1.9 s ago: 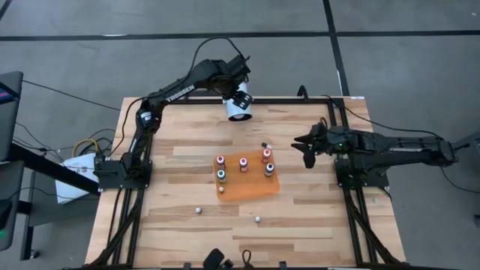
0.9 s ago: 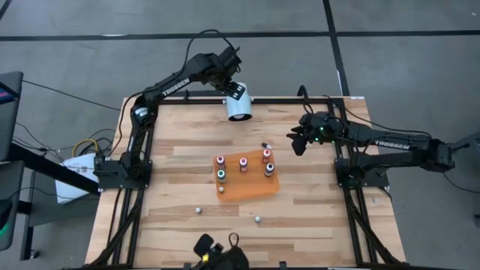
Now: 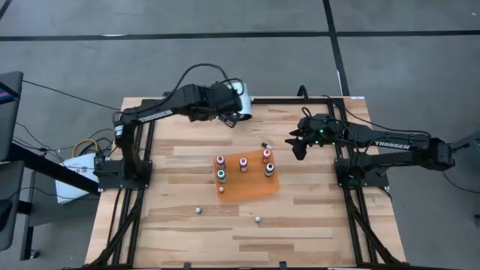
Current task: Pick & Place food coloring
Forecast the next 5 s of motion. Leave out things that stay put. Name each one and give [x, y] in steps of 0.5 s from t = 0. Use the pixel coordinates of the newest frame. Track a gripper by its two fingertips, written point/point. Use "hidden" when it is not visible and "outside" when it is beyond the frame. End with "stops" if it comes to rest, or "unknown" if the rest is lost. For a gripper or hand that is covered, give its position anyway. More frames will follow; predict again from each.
robot's left gripper: [215, 101]/[224, 107] [213, 121]/[220, 126] [198, 130]/[204, 133] [192, 127]/[199, 130] stops
robot's right gripper: [285, 140]/[289, 134] [285, 141]/[289, 134] [273, 132]/[278, 125] [270, 142]/[272, 135] [267, 146]/[270, 140] [265, 151]/[267, 144] [264, 155]/[266, 147] [264, 152]/[267, 144] [264, 147]/[266, 139] [271, 147]/[273, 139] [269, 147]/[272, 139]

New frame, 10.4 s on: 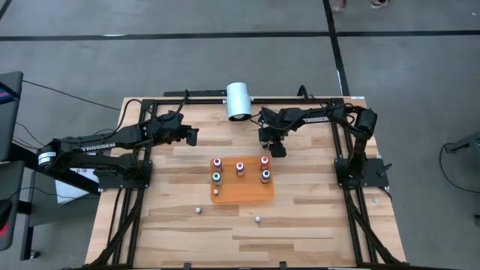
small dark-capped food coloring bottle: [267, 146] [266, 145] [265, 143] [265, 141] [265, 139] hidden hidden hidden [231, 165] [227, 165] [223, 166]
robot's left gripper: [192, 126]/[199, 129] [192, 126]/[199, 129] [192, 126]/[199, 129] [192, 126]/[199, 129] [192, 126]/[199, 129] [195, 132]/[201, 135] [199, 142]/[204, 145] [201, 148]/[206, 150] [213, 149]/[215, 151] [213, 164]/[213, 166] [214, 165]/[214, 166]
robot's right gripper: [269, 149]/[268, 141] [270, 147]/[269, 143] [269, 146]/[269, 143] [269, 145]/[269, 143] [272, 140]/[272, 138] [272, 132]/[271, 130] [269, 125]/[267, 122] [264, 147]/[262, 146] [241, 157]/[239, 156] [232, 156]/[230, 156] [230, 157]/[228, 157]

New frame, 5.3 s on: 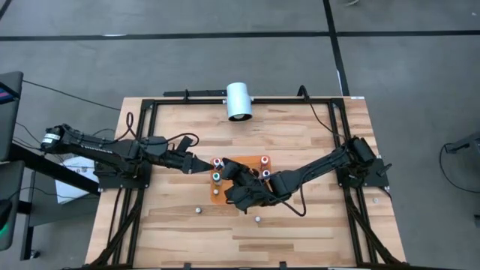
small dark-capped food coloring bottle: [220, 166] [219, 170] [217, 169] [217, 169] [217, 173] stops
robot's left gripper: [213, 166]/[214, 167] [213, 166]/[214, 167] [214, 171]/[216, 172] [217, 173]/[219, 174] [218, 179]/[219, 180] stops
robot's right gripper: [226, 159]/[224, 158] [222, 164]/[221, 163] [220, 161]/[218, 161] [219, 164]/[218, 163] [219, 167]/[217, 166] [218, 169]/[216, 168] [217, 171]/[215, 170] [217, 171]/[215, 171] [217, 172]/[215, 171] [217, 171]/[215, 170] [219, 165]/[218, 164]

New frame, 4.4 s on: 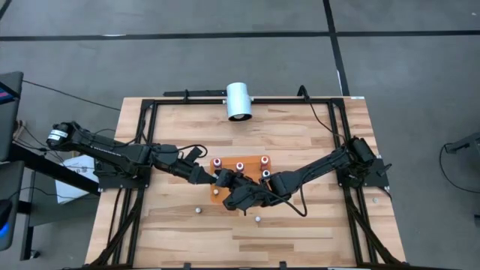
robot's left gripper: [218, 180]/[219, 181] [219, 179]/[219, 180] [219, 175]/[220, 176] [221, 166]/[222, 169] [221, 172]/[221, 176] stops
robot's right gripper: [217, 171]/[215, 171] [218, 167]/[217, 166] [228, 160]/[228, 158] [225, 182]/[225, 179] [224, 174]/[224, 170] [220, 180]/[221, 169] [219, 176]/[220, 165] [216, 177]/[217, 167] [217, 176]/[217, 169] stops

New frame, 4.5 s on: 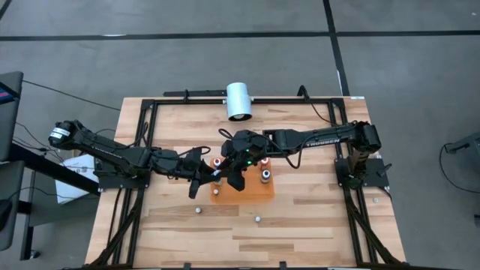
small dark-capped food coloring bottle: [217, 173] [216, 173] [216, 173] [216, 173] [216, 173] [216, 173] [216, 173] [216, 173] [217, 173] [225, 173] [238, 179]
robot's left gripper: [221, 174]/[221, 178] [221, 174]/[221, 178] [221, 174]/[221, 178] [221, 174]/[221, 178] [221, 174]/[221, 178] [221, 174]/[221, 178] [221, 171]/[221, 177] [220, 169]/[220, 180] [219, 176]/[218, 186] [214, 179]/[214, 189] [202, 180]/[204, 190]
robot's right gripper: [217, 176]/[217, 170] [217, 174]/[217, 171] [217, 175]/[217, 173] [217, 175]/[217, 173] [217, 175]/[217, 173] [217, 174]/[217, 173] [216, 174]/[217, 173] [217, 174]/[217, 173] [217, 170]/[217, 169] [224, 170]/[224, 169] [241, 178]/[241, 176]

